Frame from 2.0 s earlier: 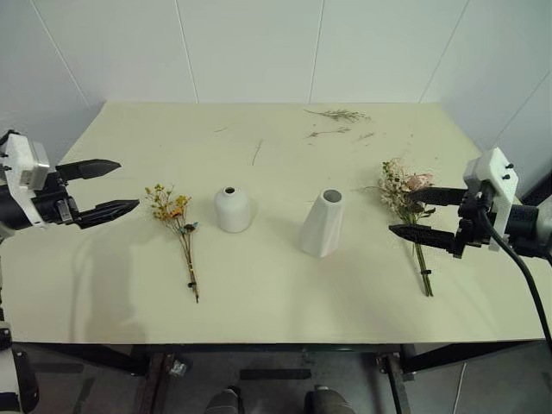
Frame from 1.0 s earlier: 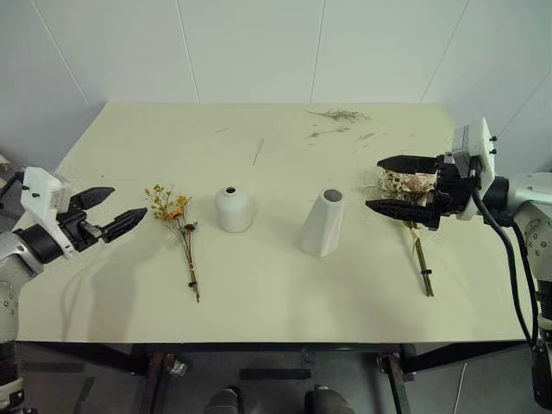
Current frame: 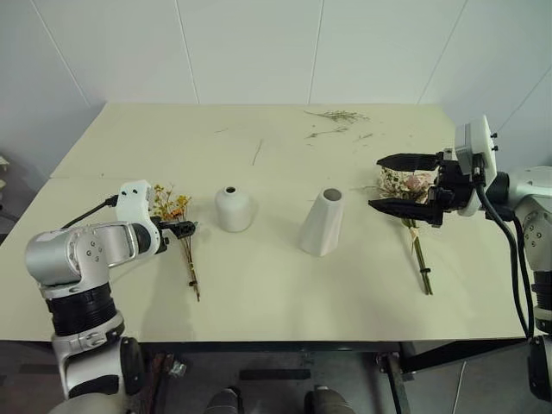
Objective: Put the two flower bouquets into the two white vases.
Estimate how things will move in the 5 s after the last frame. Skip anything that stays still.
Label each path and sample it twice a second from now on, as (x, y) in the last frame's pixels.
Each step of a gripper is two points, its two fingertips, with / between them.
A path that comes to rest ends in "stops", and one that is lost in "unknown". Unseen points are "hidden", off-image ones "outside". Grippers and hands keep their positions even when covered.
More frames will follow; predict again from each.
yellow dried flower bouquet: (178, 227) (178, 227) (178, 227) (184, 226) (184, 227) (167, 225) (116, 100) (152, 25) (191, 40) (208, 49) (223, 64)
pink rose bouquet: (408, 211) (408, 211) (408, 211) (412, 214) (417, 216) stops
left gripper: (177, 231)/(196, 227) (186, 238)/(207, 234) (184, 256)/(203, 256) (191, 255)/(210, 256) (194, 255)/(200, 256) (175, 249)/(179, 250) (146, 162)/(151, 164) (176, 91)/(181, 95) (209, 115)/(214, 119) (222, 121)/(227, 125) (235, 136)/(238, 141)
right gripper: (376, 161)/(368, 202) (373, 164)/(364, 203) (371, 166)/(363, 204) (369, 168)/(362, 206) (368, 167)/(360, 205) (368, 165)/(360, 203) (368, 162)/(357, 200) (373, 163)/(359, 201) (378, 167)/(363, 205) (386, 171)/(368, 209) (392, 173)/(373, 210)

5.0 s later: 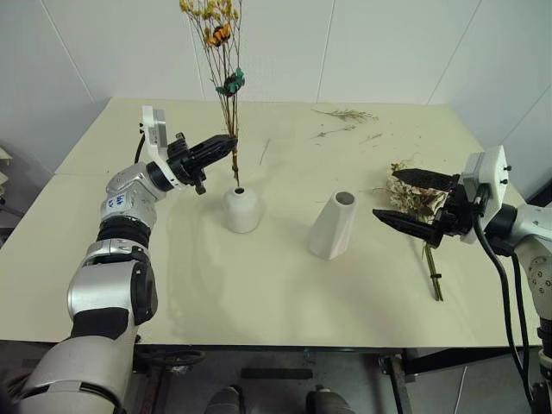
yellow dried flower bouquet: (223, 64) (225, 63) (226, 62) (230, 71) (233, 82) (236, 91) (235, 94) (234, 97) (239, 110) (248, 124) (256, 141)
left gripper: (235, 136)/(238, 141) (236, 135)/(239, 139) (237, 133)/(240, 137) (240, 139)/(243, 144) (241, 149)/(244, 153) (243, 156)/(246, 160) (242, 158)/(245, 162) (241, 160)/(244, 164) (243, 170)/(246, 174) (238, 170)/(244, 183) (230, 167)/(241, 195)
right gripper: (392, 173)/(373, 210) (389, 163)/(372, 203) (386, 153)/(371, 195) (386, 154)/(371, 196) (386, 159)/(372, 201) (386, 162)/(372, 204) stops

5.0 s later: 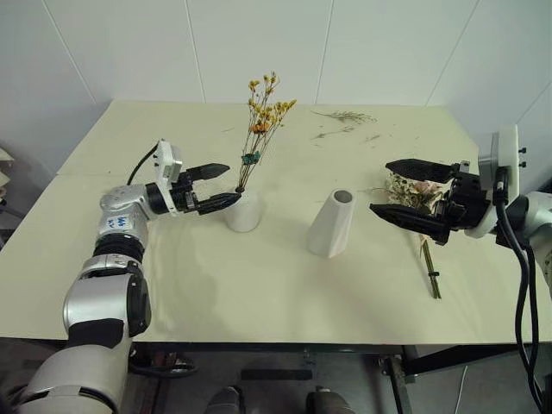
yellow dried flower bouquet: (256, 141) (252, 141) (247, 141) (243, 141) (238, 140) stops
pink rose bouquet: (417, 216) (414, 214) (409, 210) (405, 208) (400, 204) (401, 196) (411, 43) (355, 26) (347, 35) (339, 29) (334, 45)
left gripper: (230, 167)/(241, 195) (192, 163)/(201, 201) (173, 160)/(180, 208) (157, 158)/(163, 212) (148, 154)/(153, 206) (158, 144)/(164, 190) (169, 142)/(174, 186) (180, 154)/(185, 198) stops
right gripper: (385, 165)/(369, 205) (404, 189)/(386, 216) (419, 215)/(399, 222) (423, 236)/(401, 232) (412, 232)/(392, 228) (410, 216)/(405, 217) (413, 100)/(406, 103) (344, 84)/(336, 87) (334, 93)/(327, 97) (327, 90)/(318, 94) (323, 104)/(315, 107)

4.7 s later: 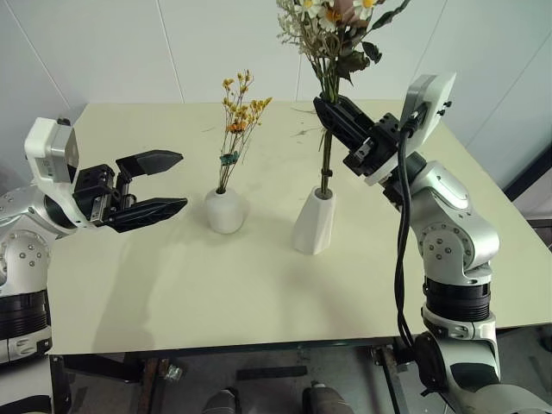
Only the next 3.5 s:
pink rose bouquet: (334, 36) (334, 52) (334, 70) (330, 94) (329, 108) (323, 125) (319, 139) (324, 141)
left gripper: (183, 156)/(187, 200) (183, 156)/(188, 200) (184, 156)/(189, 199) (186, 157)/(191, 200) (187, 157)/(192, 200) (187, 157)/(192, 200) (181, 158)/(187, 201) (168, 160)/(176, 204)
right gripper: (322, 96)/(314, 99) (324, 109)/(315, 112) (324, 125)/(316, 128) (323, 147)/(315, 150) (324, 158)/(316, 162) (330, 158)/(312, 175) (358, 168)/(333, 200) (415, 191)/(395, 228)

